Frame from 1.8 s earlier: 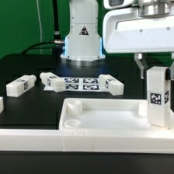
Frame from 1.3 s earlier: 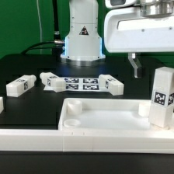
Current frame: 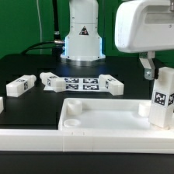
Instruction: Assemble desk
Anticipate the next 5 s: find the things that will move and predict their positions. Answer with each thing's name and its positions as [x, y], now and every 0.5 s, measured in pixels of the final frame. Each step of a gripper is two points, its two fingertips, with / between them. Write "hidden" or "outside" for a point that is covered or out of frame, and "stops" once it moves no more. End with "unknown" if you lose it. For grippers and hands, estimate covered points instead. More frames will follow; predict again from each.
gripper: [157, 78]/outside [161, 80]/outside [163, 79]/outside [158, 79]/outside [156, 78]/[172, 79] [155, 78]/[171, 79] [146, 77]/outside [150, 80]/outside [154, 81]/outside [159, 82]/outside [162, 81]/[172, 79]

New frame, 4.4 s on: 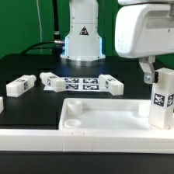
gripper: [156, 82]/outside [162, 81]/[172, 79] [159, 81]/outside [156, 80]/[172, 81] [155, 80]/[171, 81] [154, 80]/[172, 82] [148, 78]/outside [148, 82]/outside [150, 82]/outside [158, 82]/[172, 80] [157, 81]/[172, 80]

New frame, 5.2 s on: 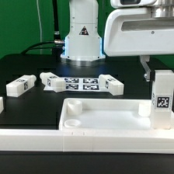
white desk leg with tags: [162, 102] [161, 102] [162, 102] [162, 102] [162, 102] [162, 102] [162, 102] [163, 102] [159, 101] [156, 101] [156, 101]
white desk top with corner sockets: [115, 118] [115, 118] [115, 118] [115, 118] [115, 118] [115, 118] [115, 118] [115, 118] [112, 117] [110, 116] [110, 116]
gripper: [156, 81]/[172, 80] [157, 80]/[172, 81] [157, 79]/outside [148, 81]/outside [148, 85]/outside [149, 86]/outside [158, 86]/[171, 83] [156, 85]/[172, 84] [155, 84]/[172, 85] [148, 84]/[171, 86] [141, 85]/outside

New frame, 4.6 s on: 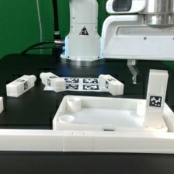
white desk leg with tags: [156, 101] [156, 101] [156, 101] [156, 101] [156, 100] [155, 100] [152, 100] stops
gripper: [144, 84]/outside [141, 85]/outside [144, 87]/outside [148, 89]/[170, 82] [152, 88]/[164, 84] [147, 87]/[161, 84] [141, 87]/[162, 83] [129, 75]/[153, 71] [129, 75]/[154, 72] [124, 75]/[148, 72] [112, 81]/[135, 79]

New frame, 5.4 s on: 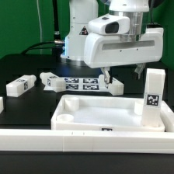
white desk leg with tags: [111, 84] [111, 84] [111, 84] [111, 84] [111, 84] [110, 80] [108, 74] [106, 67] [104, 61] [103, 55] [102, 55]
gripper: [111, 83]/[134, 79] [111, 82]/[133, 79] [108, 82]/[129, 79] [106, 85]/[127, 81] [104, 88]/[125, 84] [103, 90]/[124, 86] [109, 89]/[118, 87] [105, 71]/[115, 69] [102, 69]/[113, 66] [102, 49]/[113, 46] [101, 52]/[112, 50]

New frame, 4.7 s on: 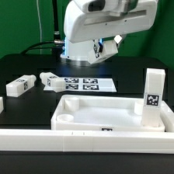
white desk leg with tags: [102, 52] [103, 57] [98, 63] [85, 59] [81, 60] [77, 62] [76, 66] [73, 72] [66, 77] [67, 80] [72, 82]
gripper: [101, 51]/[112, 48] [100, 53]/[111, 51] [95, 54]/[107, 52] [80, 47]/[93, 47] [80, 47]/[93, 46] [68, 48]/[84, 47] [69, 50]/[84, 49] [67, 59]/[84, 58] [48, 61]/[65, 62] [64, 66]/[81, 66] [64, 67]/[81, 67]

